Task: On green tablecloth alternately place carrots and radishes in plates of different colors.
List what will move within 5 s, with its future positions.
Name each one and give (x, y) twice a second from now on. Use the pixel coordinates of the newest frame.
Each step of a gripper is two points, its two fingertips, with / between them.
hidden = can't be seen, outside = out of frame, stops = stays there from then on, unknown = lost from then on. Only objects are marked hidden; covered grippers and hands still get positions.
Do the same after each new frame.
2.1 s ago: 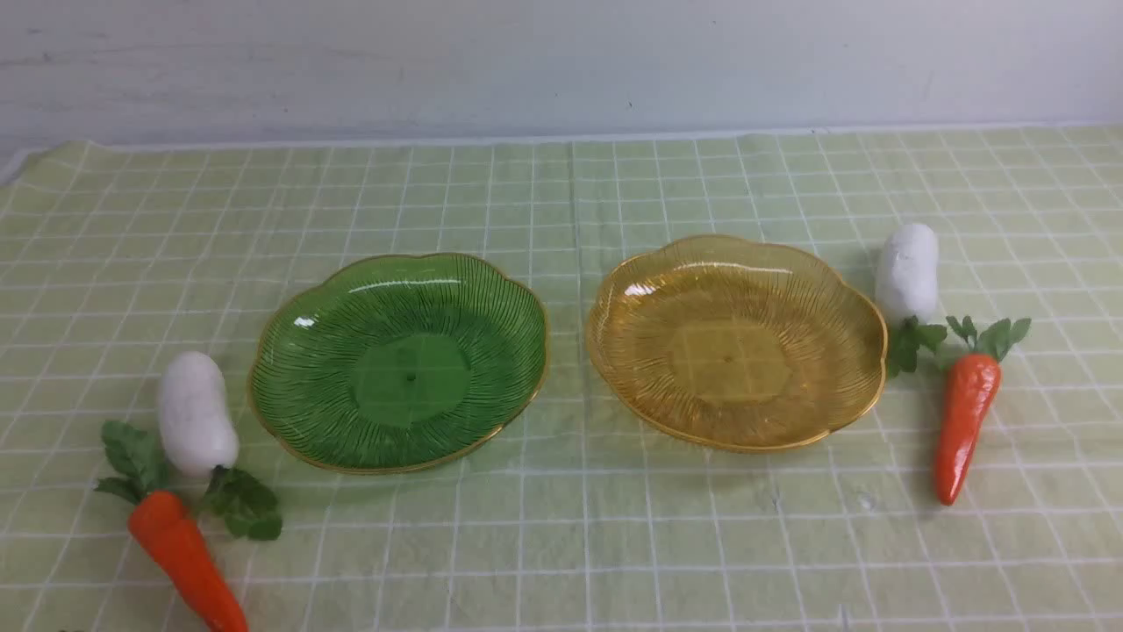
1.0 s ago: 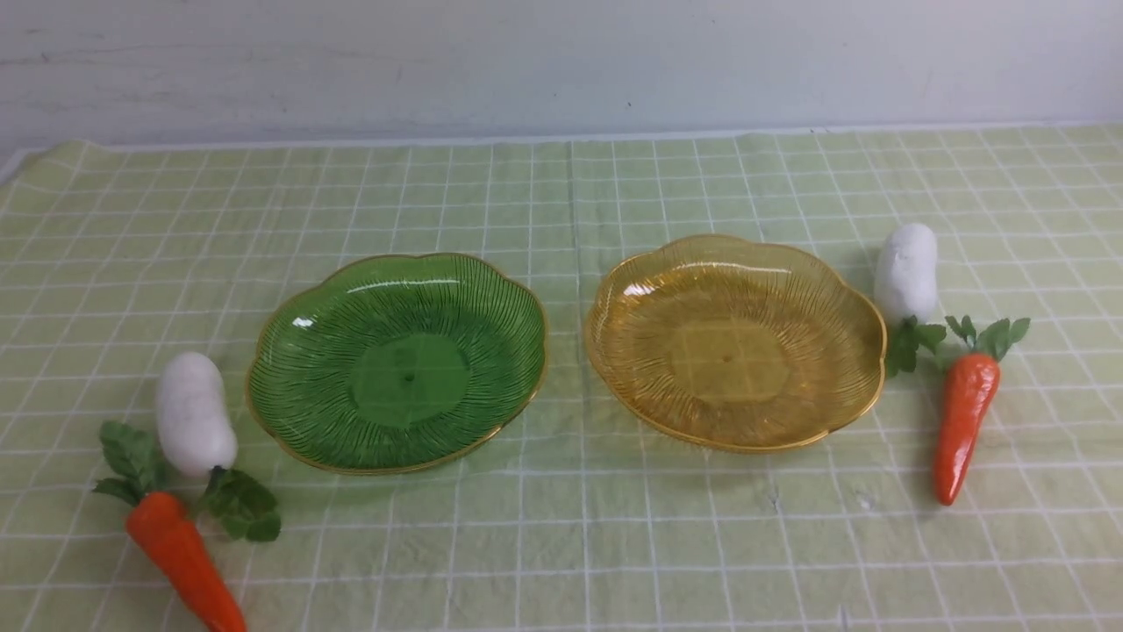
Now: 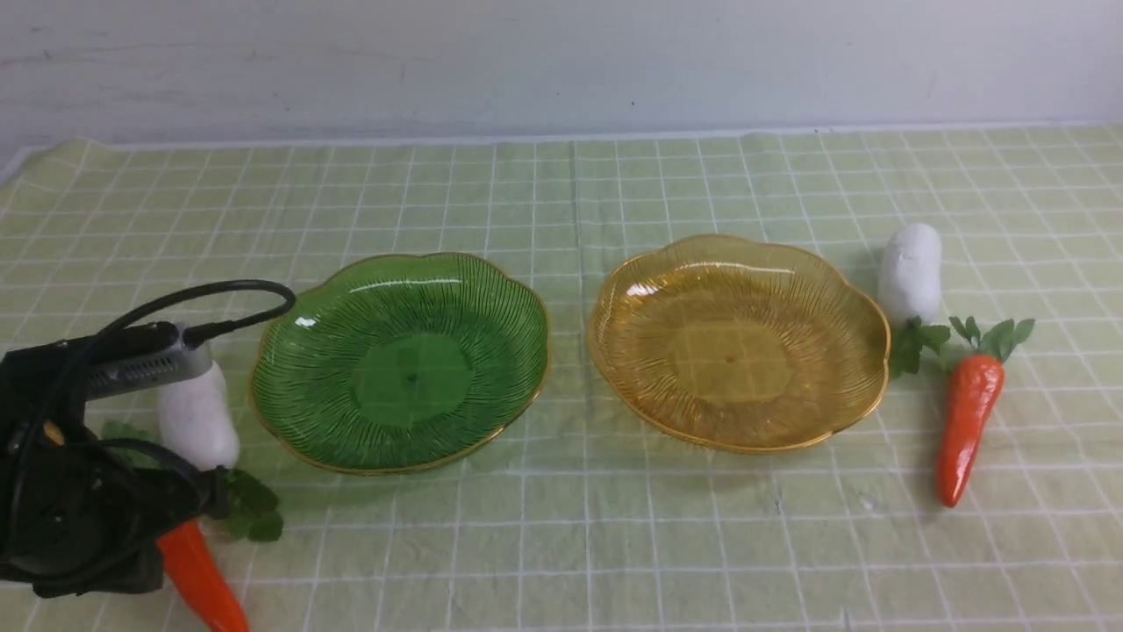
orange carrot with green leaves: (174, 535) (172, 541) (170, 546) (251, 473) (332, 400) (388, 359) (405, 364) stops
orange carrot with green leaves: (970, 404) (970, 404) (970, 404) (972, 411) (973, 419) (856, 395) (562, 326) (470, 353) stops
white radish with green leaves: (211, 441) (218, 433) (225, 425) (225, 425) (225, 425) (225, 425) (225, 425) (225, 425) (225, 425) (281, 382) (424, 274)
robot's left gripper: (150, 573)/(150, 573) (159, 598)/(233, 577) (153, 630)/(187, 624) (128, 391)/(164, 387) (332, 351)/(357, 352) (328, 368)/(397, 369) (222, 339)/(223, 339) (120, 402)/(120, 402) (117, 400)/(172, 369) (178, 419)/(232, 383) (180, 221)/(230, 202)
robot's right gripper: outside (1077, 424)/(1077, 424) (1101, 331)/(1103, 332) (1016, 353)/(1062, 361) (934, 412)/(1000, 427) (886, 297)/(922, 306) (507, 295)/(541, 298) (437, 319)/(495, 327) (468, 202)/(520, 200) (495, 89)/(546, 87) (819, 57)/(866, 46)

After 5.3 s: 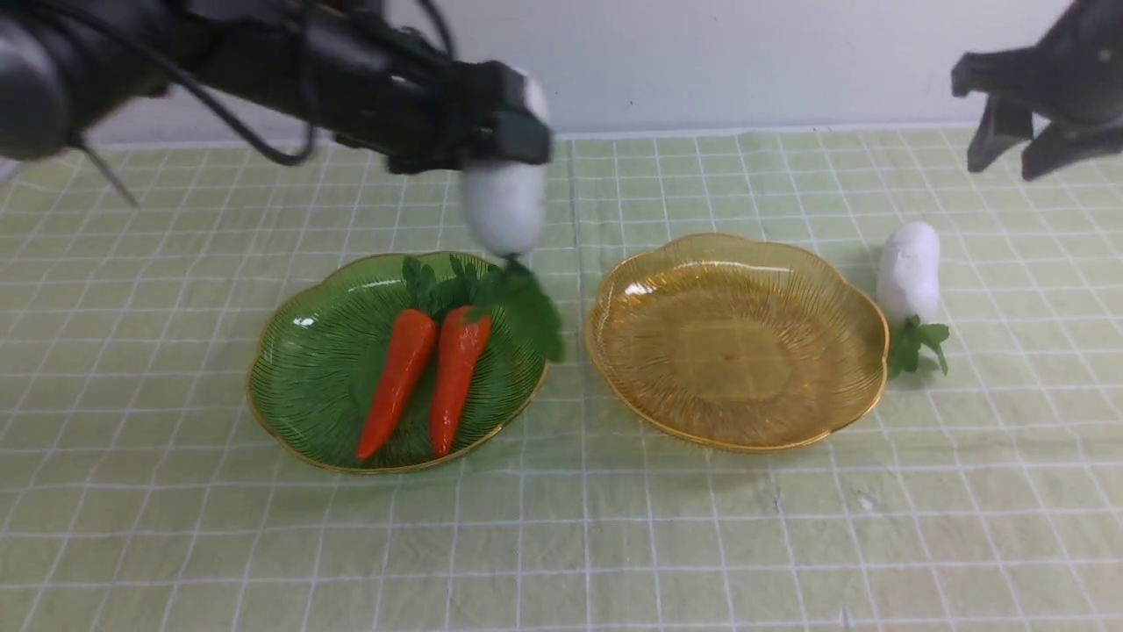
white radish with green leaves: (509, 209) (669, 341) (698, 342) (746, 339) (736, 338) (644, 330) (673, 336) (701, 342) (718, 346) stops
white radish with green leaves: (911, 293) (911, 293) (967, 281) (906, 200) (791, 323) (770, 332) stops
robot's left gripper: (512, 158)/(563, 151) (658, 287)/(708, 285) (593, 249)/(648, 247) (471, 165)/(471, 165) (321, 310)/(321, 310) (233, 361)/(233, 361) (221, 352)/(221, 352) (227, 326)/(227, 326) (52, 484)/(52, 484) (105, 591)/(105, 591) (54, 568)/(54, 568)
robot's right gripper: (975, 167)/(1022, 174) (902, 254)/(970, 273) (928, 261)/(980, 274) (824, 199)/(875, 209) (727, 294)/(789, 305) (725, 219)/(787, 223) outside outside outside outside outside

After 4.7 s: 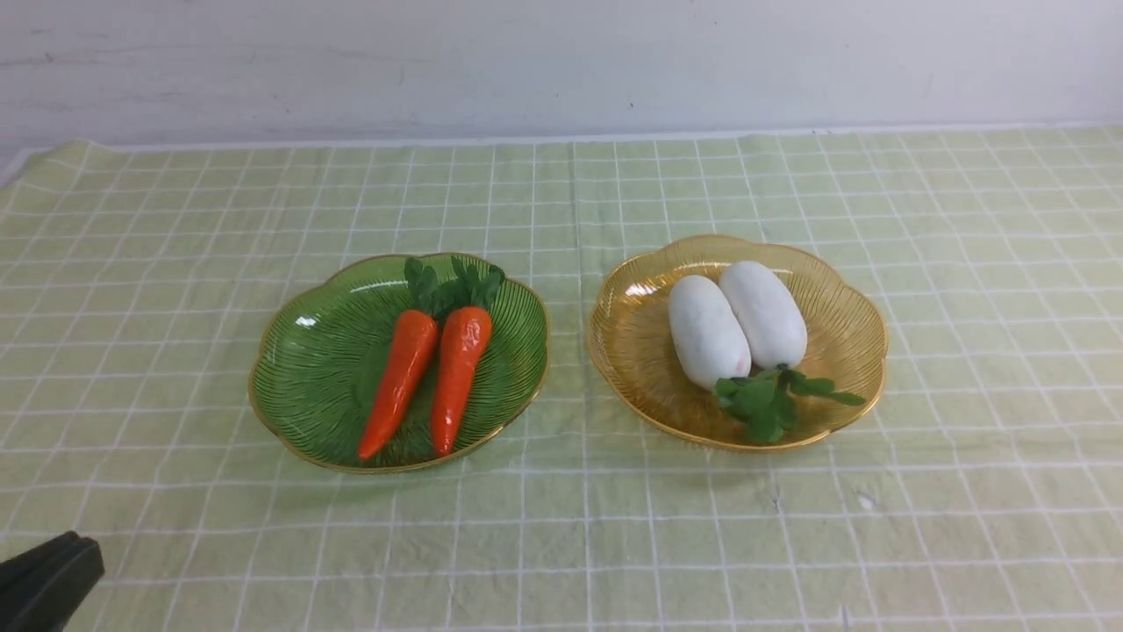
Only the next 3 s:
robot's left gripper: (92, 564)/(92, 564) (67, 616)/(67, 616) outside stops

